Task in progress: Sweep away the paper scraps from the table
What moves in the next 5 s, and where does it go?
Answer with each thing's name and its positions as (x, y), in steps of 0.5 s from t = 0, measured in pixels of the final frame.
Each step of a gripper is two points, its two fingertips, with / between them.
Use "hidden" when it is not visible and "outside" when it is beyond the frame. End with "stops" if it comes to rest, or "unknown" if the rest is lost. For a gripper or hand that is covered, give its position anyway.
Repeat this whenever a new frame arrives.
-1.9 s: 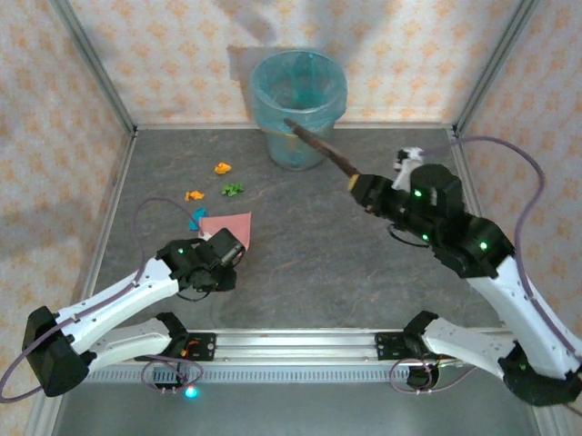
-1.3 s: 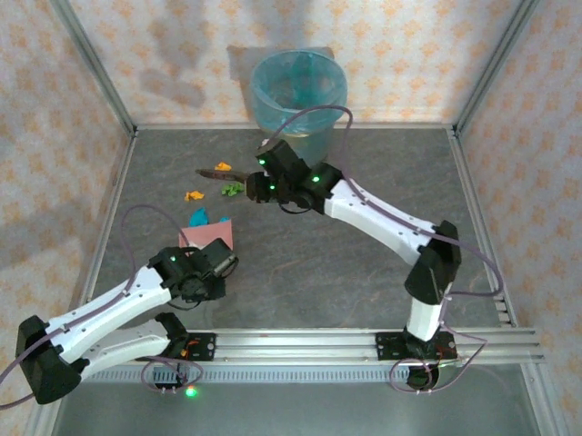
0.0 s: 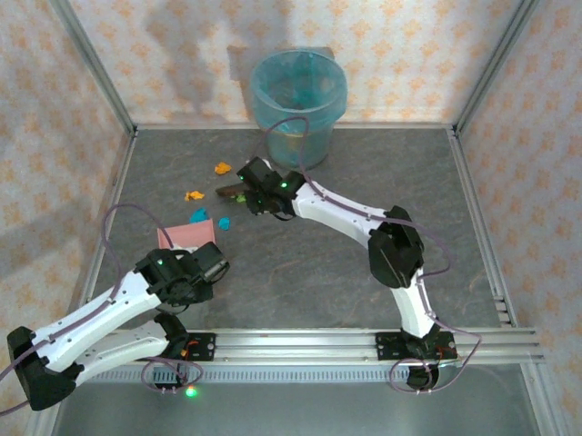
pink dustpan: (188, 243) (208, 247) (227, 251) (242, 252) (248, 247) (252, 244) (251, 243) (251, 242) (253, 223) (261, 193) (289, 142)
brown hand brush: (238, 190) (256, 190) (275, 190) (284, 192) (281, 197) (282, 209) (289, 225) (299, 216) (319, 203) (333, 196) (318, 194)
green paper scrap: (240, 196) (249, 204) (258, 212) (263, 216) (263, 215) (263, 214) hidden (263, 246) (264, 228) (267, 198) (275, 159)
robot's left gripper: (191, 291)/(198, 290) (196, 288)/(203, 288) (215, 293)/(222, 294) (232, 289)/(238, 291) (239, 283)/(245, 285) (238, 280)/(244, 281) (239, 279)/(245, 281) (239, 279)/(245, 280) (237, 273)/(243, 274) (245, 245)/(252, 246) (278, 189)/(285, 190)
robot's right gripper: (255, 201)/(264, 198) (289, 219)/(298, 217) (309, 208)/(318, 209) (303, 205)/(312, 205) (299, 210)/(307, 208) (298, 219)/(307, 217) (307, 241)/(315, 238) (318, 234)/(327, 231) (352, 218)/(361, 218) (349, 222)/(357, 224) (339, 223)/(346, 224)

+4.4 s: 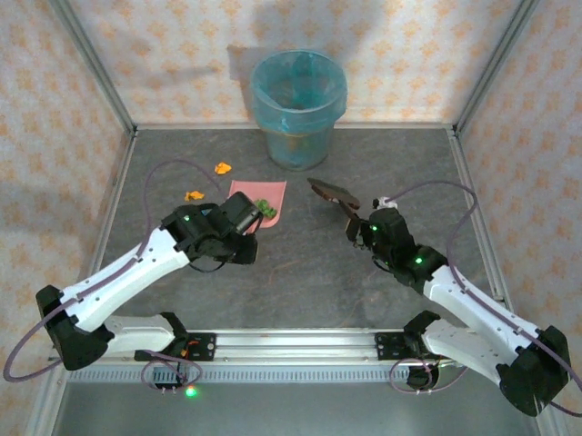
pink dustpan: (256, 204) (282, 147) (317, 122) (321, 92) (316, 65) (310, 46) (309, 38) (318, 42) (340, 51) (283, 134) (215, 184)
brown hand brush: (336, 196) (319, 194) (316, 194) (313, 193) (313, 193) (313, 193) (313, 194) (313, 194) (313, 194) (313, 194) (306, 196)
green paper scrap: (265, 209) (275, 159) hidden (316, 108) (311, 94) hidden hidden hidden hidden hidden hidden
robot's left gripper: (243, 252)/(250, 252) (268, 200)/(276, 201) (305, 170)/(312, 170) (318, 141)/(324, 139) (330, 111)/(334, 107) (331, 80)/(332, 74) (333, 62)/(332, 55) (342, 68)/(341, 61) (354, 100)/(357, 94) (282, 189)/(288, 187) (208, 240)/(215, 240)
robot's right gripper: (353, 223)/(361, 225) (340, 223)/(347, 224) stops

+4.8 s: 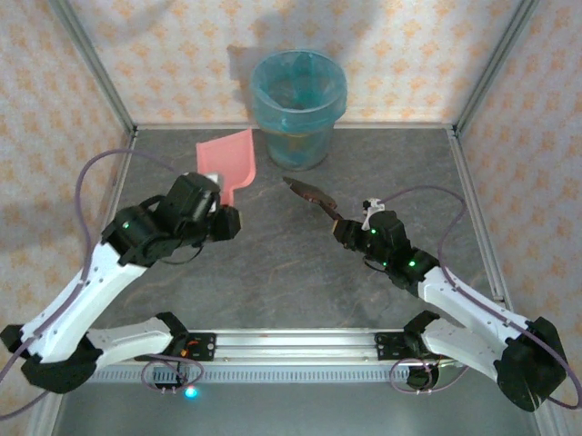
pink dustpan: (226, 163) (198, 215) (189, 249) (197, 259) (205, 269) (213, 272) (219, 272) (226, 266) (236, 261) (244, 257) (249, 255)
brown hand brush: (313, 194) (296, 199) (253, 207) (230, 211) (207, 215) (202, 222) (212, 229) (239, 234) (261, 225) (274, 211) (282, 206)
large blue paper scrap: hidden hidden (198, 219) (198, 219) (198, 219) (198, 218) (207, 220) (233, 227) (254, 225) (263, 221) (264, 221)
small blue paper scrap: hidden (224, 223) (224, 223) (224, 223) (224, 223) (224, 223) (224, 223) hidden (271, 235) stops
robot's left gripper: (230, 220)/(237, 219) (195, 268)/(202, 267) (183, 297)/(190, 297) (184, 310)/(191, 310) (192, 314)/(199, 314) (204, 314)/(211, 314) (211, 313)/(218, 313) (214, 311)/(221, 311) (224, 302)/(230, 303) (231, 298)/(237, 299) (235, 296)/(241, 298)
robot's right gripper: (337, 224)/(344, 225) (324, 224)/(331, 225) (280, 222)/(288, 220) (254, 223)/(262, 219) (233, 226)/(240, 221) (230, 234)/(237, 228) (240, 238)/(246, 232) (266, 245)/(273, 240) (289, 241)/(297, 237) (300, 215)/(308, 214) (301, 215)/(310, 213)

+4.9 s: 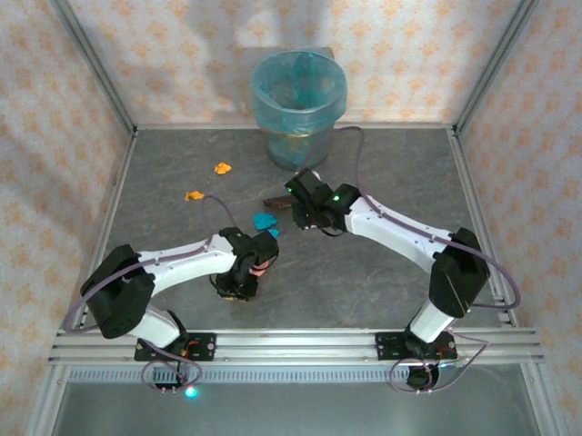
pink dustpan: (249, 255) (250, 254) (251, 253) (250, 254) (254, 257) (256, 259) (256, 257) (256, 252) (258, 241) (272, 209) (303, 170)
brown hand brush: (283, 203) (281, 219) (290, 214) (307, 207) (299, 217) (293, 227) (297, 237) (312, 226) (344, 189) (365, 166) (367, 164)
large blue paper scrap: (264, 221) hidden hidden (262, 259) hidden hidden (266, 263) (267, 257) (269, 245) (282, 212) (311, 177)
small blue paper scrap: (273, 233) hidden (276, 232) (276, 233) (275, 234) (274, 234) hidden hidden (277, 231) (289, 206) (318, 173)
robot's left gripper: (234, 297)/(240, 298) (236, 295)/(242, 296) (236, 294)/(242, 296) (235, 295)/(242, 297) (235, 301)/(241, 303) (238, 299)/(244, 301) (238, 297)/(244, 299) (242, 293)/(248, 295) (243, 285)/(249, 286) (255, 256)/(262, 257) (283, 220)/(290, 221)
robot's right gripper: (302, 214)/(311, 212) (299, 231)/(307, 226) (316, 231)/(325, 226) (330, 221)/(339, 218) (323, 229)/(332, 226) (314, 240)/(323, 236) (322, 253)/(330, 248) (330, 237)/(339, 233) (358, 203)/(367, 204) (374, 201)/(382, 204) (372, 207)/(380, 210)

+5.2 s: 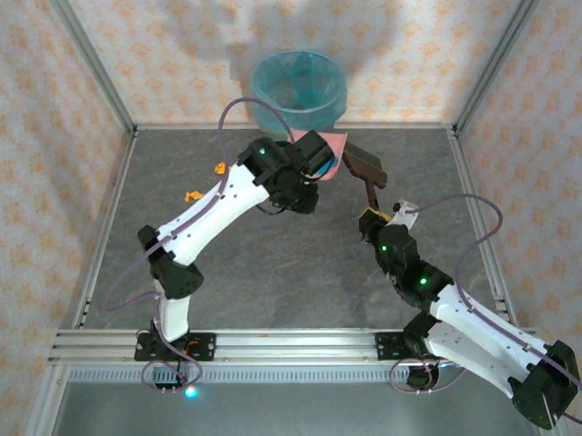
pink dustpan: (317, 155) (308, 117) (306, 87) (304, 56) (301, 47) (305, 43) (319, 43) (308, 83) (259, 171) (228, 222) (218, 238)
brown hand brush: (366, 166) (365, 165) (364, 165) (364, 165) (363, 163) (362, 163) (362, 163) (362, 163) (362, 163) (330, 163) (238, 145)
large blue paper scrap: (325, 165) (315, 123) (302, 104) (299, 72) hidden hidden hidden hidden hidden hidden hidden
small blue paper scrap: (332, 162) (320, 123) (309, 100) (301, 70) hidden hidden hidden hidden hidden hidden hidden
robot's left gripper: (297, 203)/(304, 205) (301, 167)/(308, 167) (308, 140)/(313, 138) (322, 100)/(325, 95) (328, 75)/(328, 69) (331, 66)/(330, 60) (343, 78)/(344, 71) (326, 126)/(330, 122) (254, 224)/(261, 223) (219, 272)/(226, 272) (209, 283)/(216, 284)
robot's right gripper: (370, 210)/(377, 213) (369, 209)/(376, 212) (368, 209)/(375, 212) (368, 209)/(375, 212) (368, 208)/(375, 211) (367, 207)/(374, 211) (367, 208)/(374, 211) (367, 207)/(374, 211) (367, 207)/(374, 211) (356, 205)/(363, 207) (267, 169)/(276, 169)

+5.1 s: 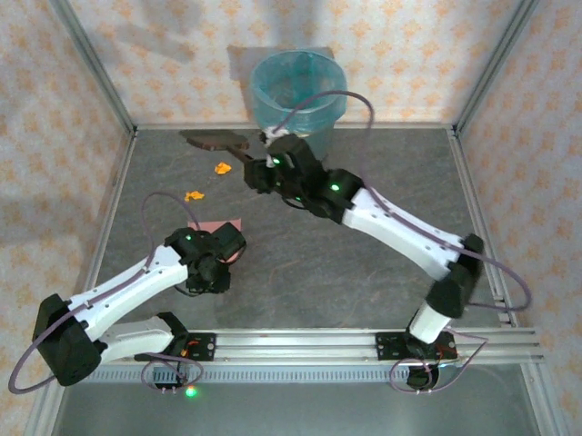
pink dustpan: (216, 242) (216, 249) (218, 252) (222, 253) (225, 252) (227, 252) (229, 251) (231, 250) stops
brown hand brush: (219, 142) (182, 180) (178, 196) (185, 209) (192, 217) (200, 224) (211, 230) (223, 211) (274, 187) (247, 172) (218, 140)
orange paper scrap: (194, 195) (194, 195) (193, 198) (203, 211) (210, 221) (216, 229) (236, 234) (240, 233) (240, 233) (242, 234) hidden
robot's left gripper: (209, 286)/(216, 286) (212, 296)/(218, 295) (213, 298)/(219, 298) (217, 298)/(223, 298) (218, 298)/(224, 298) (221, 297)/(227, 297) (222, 297)/(229, 296) (225, 294)/(231, 294) (226, 294)/(232, 294) stops
robot's right gripper: (248, 168)/(258, 167) (200, 184)/(207, 180) (204, 201)/(211, 197) (212, 211)/(220, 208) (220, 215)/(227, 213) (226, 220)/(234, 217) (238, 221)/(246, 218) (252, 205)/(261, 203) (307, 193)/(316, 192) (276, 180)/(285, 180) (237, 142)/(245, 142)

